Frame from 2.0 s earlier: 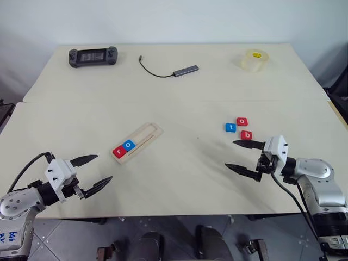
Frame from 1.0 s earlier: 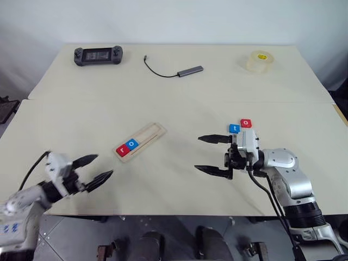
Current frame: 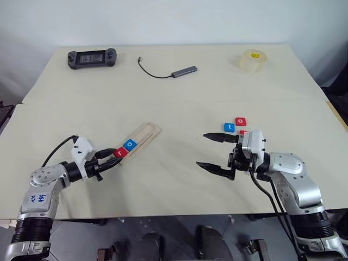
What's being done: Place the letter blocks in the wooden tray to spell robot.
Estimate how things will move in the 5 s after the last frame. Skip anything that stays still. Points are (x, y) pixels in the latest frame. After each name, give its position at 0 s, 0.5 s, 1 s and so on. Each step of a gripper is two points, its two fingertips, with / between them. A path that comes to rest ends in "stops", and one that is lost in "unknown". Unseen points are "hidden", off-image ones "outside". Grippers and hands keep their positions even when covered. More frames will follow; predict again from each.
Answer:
wooden tray: (136, 143) (138, 146) (139, 146) (140, 146) (158, 154) (192, 163) stops
red letter r block: (121, 153) (123, 154) (124, 154) (124, 154) (139, 159) (173, 162) stops
blue letter o block: (130, 145) (132, 147) (133, 147) (133, 147) (150, 154) (184, 161) stops
left gripper: (117, 150)/(122, 158) (117, 150)/(128, 164) (114, 151)/(126, 167) (117, 150)/(128, 166) (134, 154)/(141, 172) (169, 153)/(170, 174) (147, 153)/(151, 175) (138, 154)/(146, 177) (133, 157)/(143, 180) (133, 155)/(144, 179) (134, 153)/(145, 177)
right gripper: (203, 135)/(196, 163) (204, 135)/(197, 162) (203, 134)/(197, 161) (204, 133)/(197, 160) (214, 133)/(206, 160) (253, 156)/(242, 182) (273, 154)/(255, 174) (265, 133)/(247, 149) (259, 120)/(241, 132) (255, 127)/(239, 134) (252, 132)/(239, 136)

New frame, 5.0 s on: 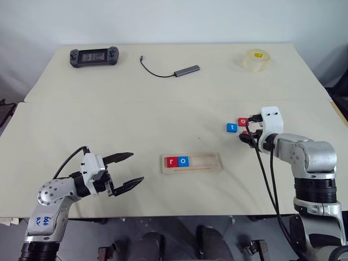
red letter b block: (247, 135) (258, 145) (246, 161) (246, 161) (243, 161) (224, 160) (205, 160) (196, 157) (195, 156) (193, 157) (190, 158)
left gripper: (134, 153)/(145, 177) (150, 153)/(158, 180) (157, 156)/(163, 182) (155, 156)/(160, 183) (158, 158)/(164, 186) (155, 157)/(162, 185) (152, 157)/(161, 184) stops
right gripper: (252, 132)/(239, 136) (263, 144)/(253, 147) (252, 158)/(239, 164) (253, 149)/(245, 172) (243, 152)/(245, 172) (224, 153)/(225, 169) (205, 153)/(206, 166) (200, 153)/(202, 164) (206, 155)/(206, 157) (199, 156)/(199, 158) (196, 155)/(196, 157)

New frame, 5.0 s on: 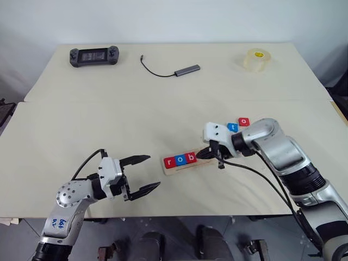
red letter o block: (244, 122) (243, 121) (245, 122) (243, 122) (242, 121) (244, 122) (243, 121) (242, 120) (255, 125) (248, 149) (246, 157)
left gripper: (151, 157)/(161, 182) (152, 156)/(162, 182) (152, 156)/(162, 182) (149, 152)/(159, 176) (146, 148)/(156, 171) (148, 145)/(158, 169) (149, 146)/(159, 170) (149, 147)/(160, 172) (153, 146)/(164, 171) (161, 147)/(169, 172) (159, 147)/(166, 172)
right gripper: (196, 155)/(196, 157) (201, 158)/(201, 160) (206, 157)/(206, 158) (237, 145)/(229, 151) (269, 133)/(251, 143) (265, 120)/(245, 130) (256, 114)/(239, 120) (248, 117)/(236, 121) (260, 123)/(250, 126) (254, 149)/(242, 151) (261, 141)/(245, 154)

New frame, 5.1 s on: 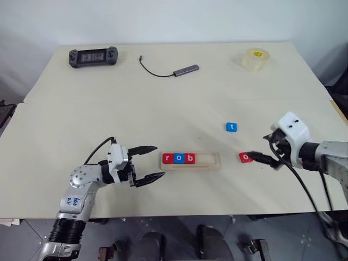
red letter o block: (246, 157) (244, 157) (237, 156) (202, 158) (201, 160) (200, 160) stops
left gripper: (158, 147)/(165, 172) (156, 151)/(164, 177) (152, 147)/(160, 173) (152, 147)/(161, 173) (152, 147)/(162, 173) (152, 148)/(162, 173) (152, 148)/(162, 173) (152, 146)/(161, 171) stops
right gripper: (263, 138)/(246, 154) (243, 143)/(243, 166) (234, 150)/(237, 162) (201, 152)/(201, 164) (198, 147)/(199, 170) (203, 160)/(203, 169) (201, 162)/(201, 164) (229, 159)/(222, 167) (264, 156)/(248, 171) (249, 135)/(233, 144) (238, 126)/(226, 130)

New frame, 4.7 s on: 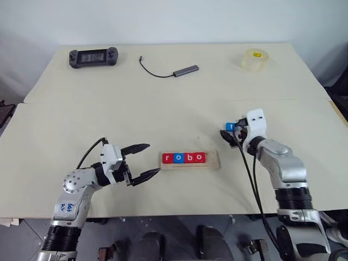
red letter r block: (167, 158) (168, 158) (167, 158) (167, 158) (167, 158) (167, 158) (168, 160) (170, 164) (169, 167) (167, 168) (166, 168)
blue letter o block: (179, 158) (179, 158) (178, 158) (177, 158) (178, 158) (178, 158) (179, 159) (180, 161) (180, 164) (178, 164) (177, 165)
blue letter t block: (231, 127) (237, 128) (240, 152) (241, 162) (241, 161) (241, 161) (223, 158) (213, 156) (211, 154) (208, 156) (207, 155)
left gripper: (150, 145)/(161, 168) (150, 146)/(162, 169) (153, 146)/(164, 169) (153, 147)/(163, 170) (150, 148)/(161, 171) (148, 148)/(159, 173) (148, 148)/(160, 172) (147, 149)/(159, 172) stops
right gripper: (235, 125)/(220, 130) (241, 127)/(229, 129) (244, 148)/(229, 150) (244, 156)/(231, 160) (242, 156)/(236, 164) (241, 156)/(241, 167) (223, 153)/(223, 166) (216, 150)/(216, 162) (218, 150)/(218, 156) (214, 152)/(214, 154) (216, 155)/(216, 157)

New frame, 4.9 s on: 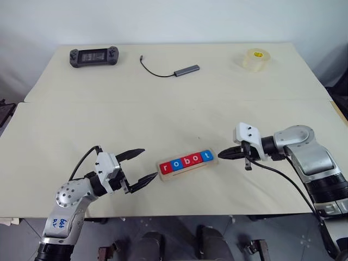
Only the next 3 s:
left gripper: (145, 150)/(158, 172) (144, 148)/(157, 171) (143, 147)/(156, 170) (143, 146)/(156, 169) (142, 146)/(156, 169) (143, 146)/(156, 169) (128, 151)/(140, 173)
right gripper: (217, 155)/(218, 157) (209, 156)/(210, 158) (205, 146)/(205, 148) (202, 142)/(202, 144) (203, 147)/(203, 149) (209, 144)/(209, 150) (237, 147)/(232, 168)

